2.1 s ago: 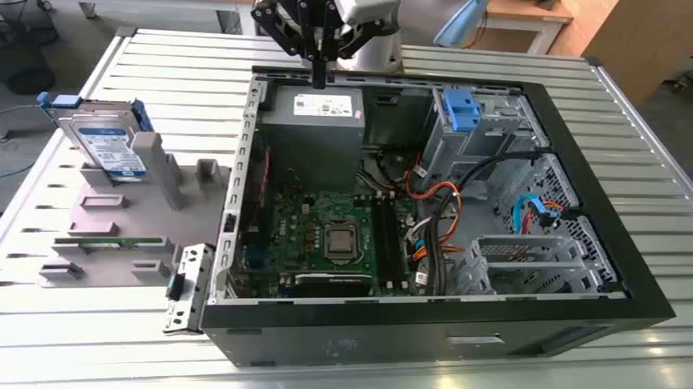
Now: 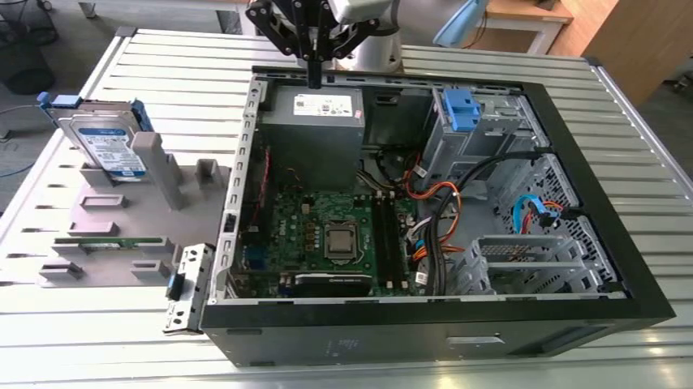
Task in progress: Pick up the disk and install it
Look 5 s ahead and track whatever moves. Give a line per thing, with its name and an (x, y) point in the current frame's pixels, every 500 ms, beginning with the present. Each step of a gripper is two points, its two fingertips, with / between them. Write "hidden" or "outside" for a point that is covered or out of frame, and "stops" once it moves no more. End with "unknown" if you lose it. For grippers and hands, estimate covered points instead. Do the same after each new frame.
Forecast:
gripper: (317, 83)/(316, 83) (315, 83)/(315, 83) (312, 83)/(312, 83) (310, 83)/(309, 83) (309, 83)/(309, 83) (308, 83)/(307, 83) (305, 83)/(305, 83) (302, 83)/(301, 83) (299, 83)/(298, 83) (295, 83)/(295, 82) (292, 82)/(292, 82)

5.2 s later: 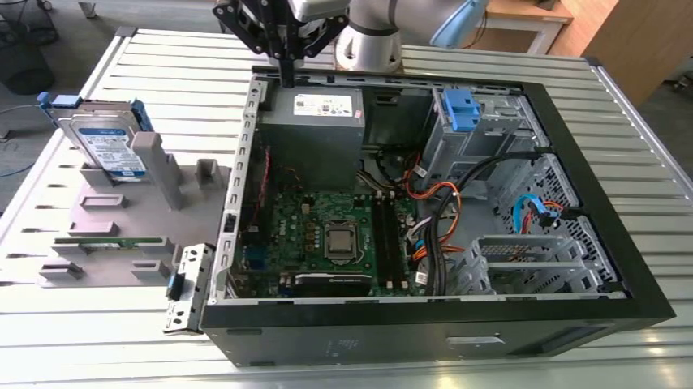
gripper: (291, 82)/(291, 82) (287, 82)/(287, 82) (284, 82)/(284, 82) (282, 82)/(281, 82) (279, 82)/(279, 82) (277, 82)/(277, 82) (275, 82)/(274, 82) (273, 82)/(272, 82) (270, 82)/(270, 82) stops

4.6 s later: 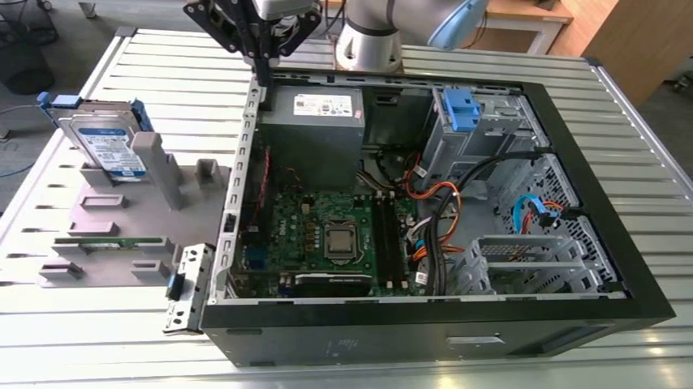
gripper: (268, 81)/(268, 81) (267, 81)/(266, 81) (265, 81)/(265, 81) (263, 81)/(263, 81) (262, 81)/(261, 81) (260, 81)/(260, 81) (259, 81)/(259, 81) (258, 81)/(257, 81) stops

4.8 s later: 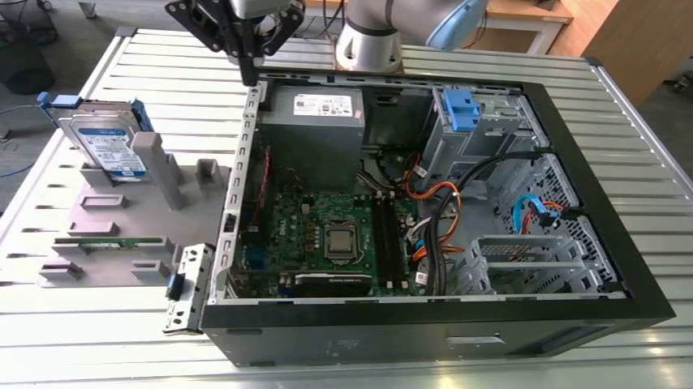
gripper: (254, 81)/(253, 81) (252, 81)/(252, 81) (250, 81)/(250, 81) (249, 81)/(248, 81) (248, 81)/(247, 81) (246, 81)/(246, 81) (245, 81)/(245, 81) (243, 81)/(243, 81) stops

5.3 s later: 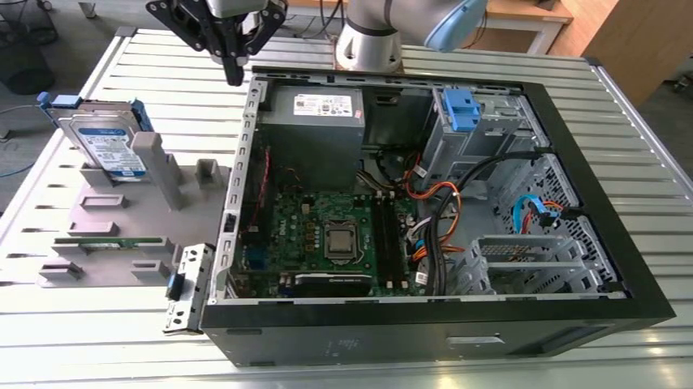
gripper: (239, 80)/(238, 80) (237, 80)/(237, 80) (236, 80)/(236, 80) (235, 80)/(235, 80) (234, 80)/(233, 80) (233, 80)/(232, 80) (231, 80)/(230, 80) (229, 80)/(229, 80) stops

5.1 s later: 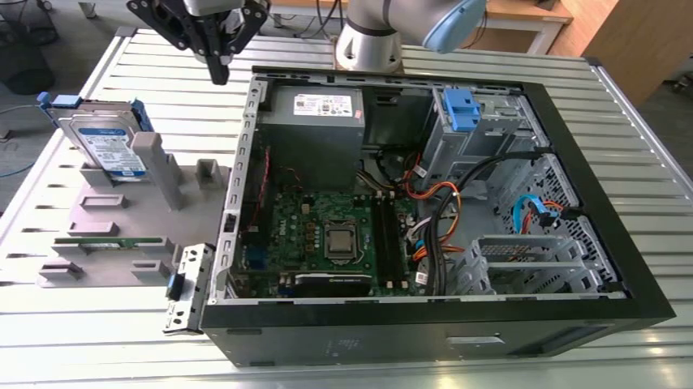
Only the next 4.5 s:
gripper: (224, 80)/(223, 80) (223, 80)/(222, 79) (221, 79)/(220, 79) (218, 79)/(217, 79) (214, 80)/(213, 80) (209, 80)/(208, 80) (203, 80)/(203, 80) (197, 80)/(196, 79) (191, 79)/(191, 79) (186, 79)/(185, 79)

